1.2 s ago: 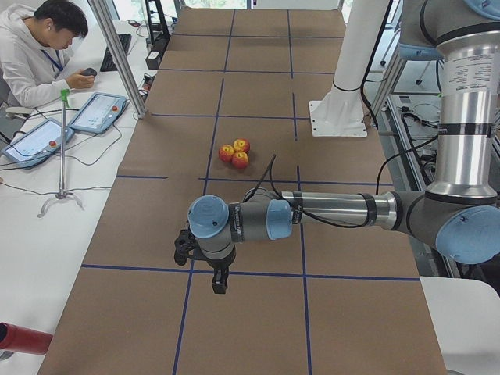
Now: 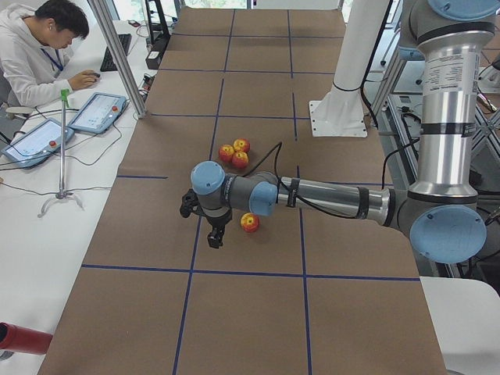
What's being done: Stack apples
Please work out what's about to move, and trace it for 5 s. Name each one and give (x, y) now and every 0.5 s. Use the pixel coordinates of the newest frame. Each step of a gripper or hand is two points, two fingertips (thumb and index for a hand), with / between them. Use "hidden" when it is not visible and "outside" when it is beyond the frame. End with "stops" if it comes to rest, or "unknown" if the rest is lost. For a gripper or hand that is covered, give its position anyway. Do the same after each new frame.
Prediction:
red-yellow apple: (250, 223) (250, 223) (250, 223) (251, 222) (251, 222) (253, 215) (255, 207) (257, 200) hidden hidden hidden
black robot gripper: (213, 248)/(220, 245) (224, 242)/(234, 235) (235, 236)/(249, 226) (239, 235)/(254, 223) (241, 234)/(257, 221) (243, 226)/(259, 214) (245, 216)/(261, 206) (245, 203)/(261, 193) (236, 163)/(249, 154) (231, 152)/(246, 145) (227, 143)/(243, 136)
person's hand: (91, 75)/(100, 75) (92, 75)/(100, 76) (92, 76)/(101, 76) (92, 77)/(101, 78) (92, 79)/(101, 79) (89, 75)/(97, 76) (85, 70)/(92, 72) (82, 66)/(88, 69) (78, 66)/(83, 69) (59, 39)/(61, 37) (41, 15)/(41, 8)

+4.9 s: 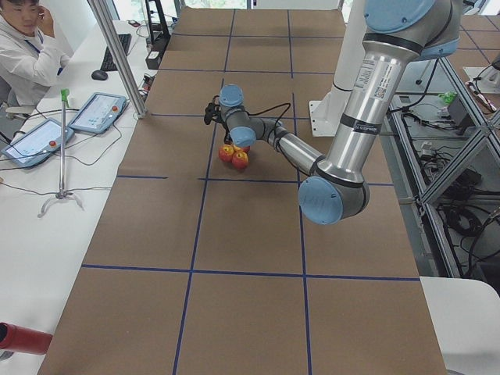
black robot gripper: (227, 143)/(243, 136) (228, 147)/(244, 140) (229, 152)/(245, 145) (229, 152)/(245, 145) (229, 157)/(243, 148) (227, 182)/(236, 175) (225, 207)/(230, 202) (225, 237)/(229, 231) (224, 266)/(228, 260) (224, 280)/(228, 274) (225, 276)/(228, 271)
person's hand: (41, 15)/(41, 8) (41, 14)/(44, 9) (40, 14)/(47, 10) (37, 16)/(43, 12) (35, 18)/(40, 14) (38, 21)/(44, 15) (40, 24)/(47, 16) (37, 25)/(43, 18) (34, 26)/(40, 20) (31, 26)/(37, 21) (30, 24)/(34, 20)

